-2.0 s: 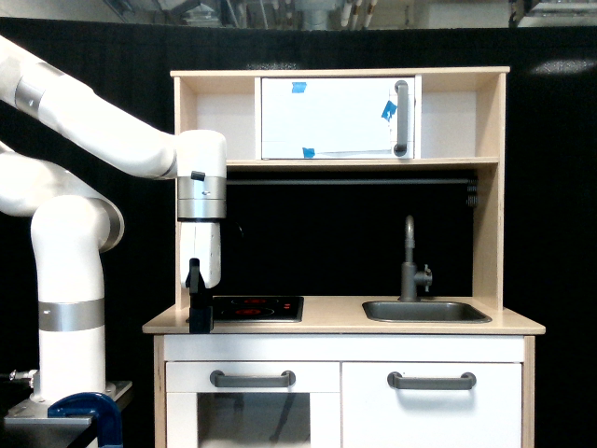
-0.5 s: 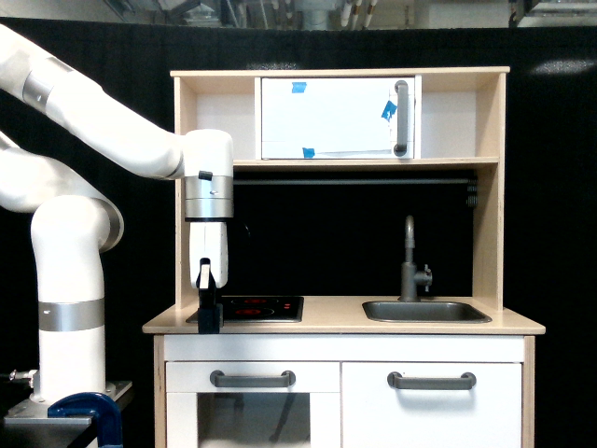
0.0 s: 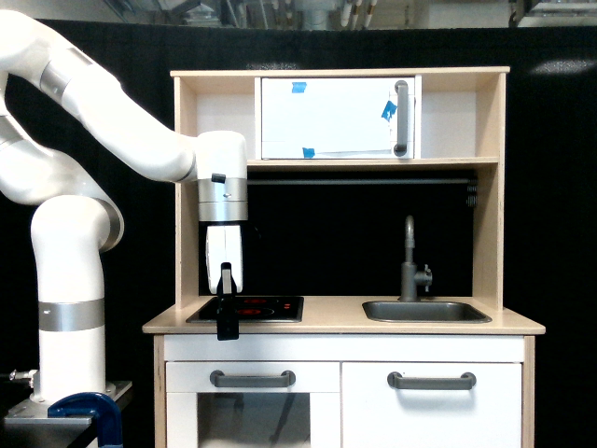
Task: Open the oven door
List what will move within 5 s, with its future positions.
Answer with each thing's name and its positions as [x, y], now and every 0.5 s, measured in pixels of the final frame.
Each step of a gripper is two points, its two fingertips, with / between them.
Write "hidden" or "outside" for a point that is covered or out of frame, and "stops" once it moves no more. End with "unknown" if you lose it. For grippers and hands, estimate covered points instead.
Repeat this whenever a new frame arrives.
gripper: [227, 320]/[228, 331] [250, 304]/[266, 314] [287, 288]/[316, 298] [311, 268]/[352, 278] [325, 250]/[374, 259] [338, 240]/[388, 248] [350, 233]/[401, 239] [357, 224]/[408, 231] [357, 219]/[408, 225] [362, 207]/[413, 213] [370, 178]/[420, 184]

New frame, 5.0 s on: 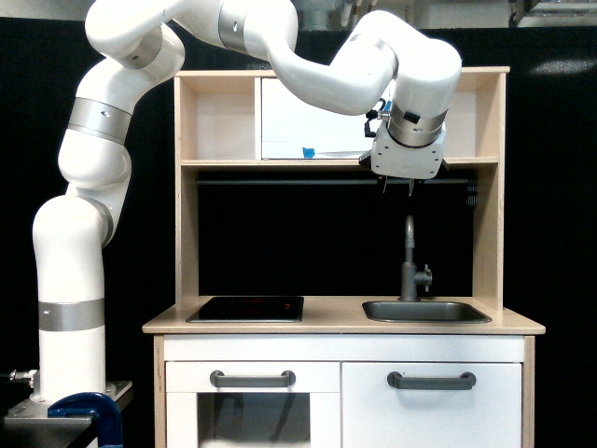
gripper: [370, 178]/[420, 184] [374, 151]/[423, 156] [377, 135]/[424, 139] [378, 125]/[423, 129] [378, 122]/[422, 126] [378, 120]/[422, 124] [378, 119]/[421, 123] [381, 119]/[424, 123] [397, 123]/[405, 124] [401, 124]/[401, 124] [401, 122]/[401, 122]

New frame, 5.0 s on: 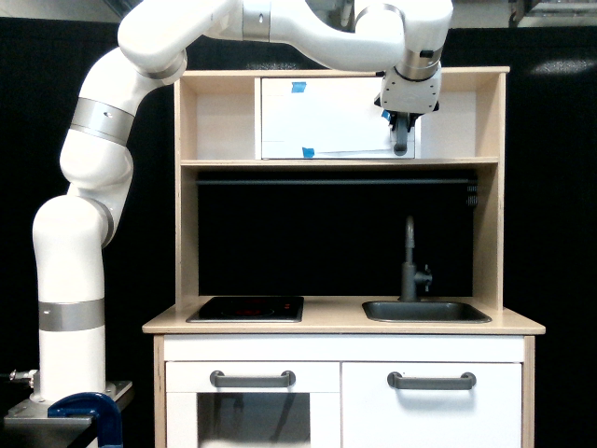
white cabinet door with gray handle: [338, 118] [338, 117] [338, 116] [337, 115] [336, 114] [336, 113] [333, 110] [332, 109] stops
gripper: [401, 122]/[401, 122] [400, 120]/[400, 120] [400, 120]/[400, 120] [397, 119]/[397, 119] [395, 118]/[395, 118] [393, 115]/[393, 115] [385, 111]/[385, 111] [381, 109]/[381, 109] [374, 107]/[374, 107] [370, 104]/[370, 104] [369, 102]/[369, 102]

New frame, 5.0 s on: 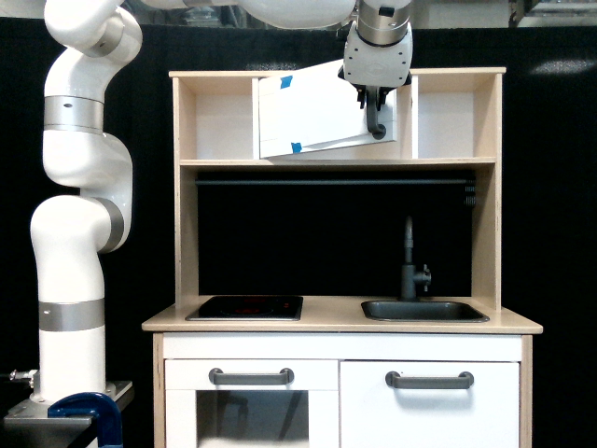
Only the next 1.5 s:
gripper: [369, 102]/[369, 102] [348, 97]/[387, 100] [343, 95]/[391, 100] [341, 93]/[391, 97]

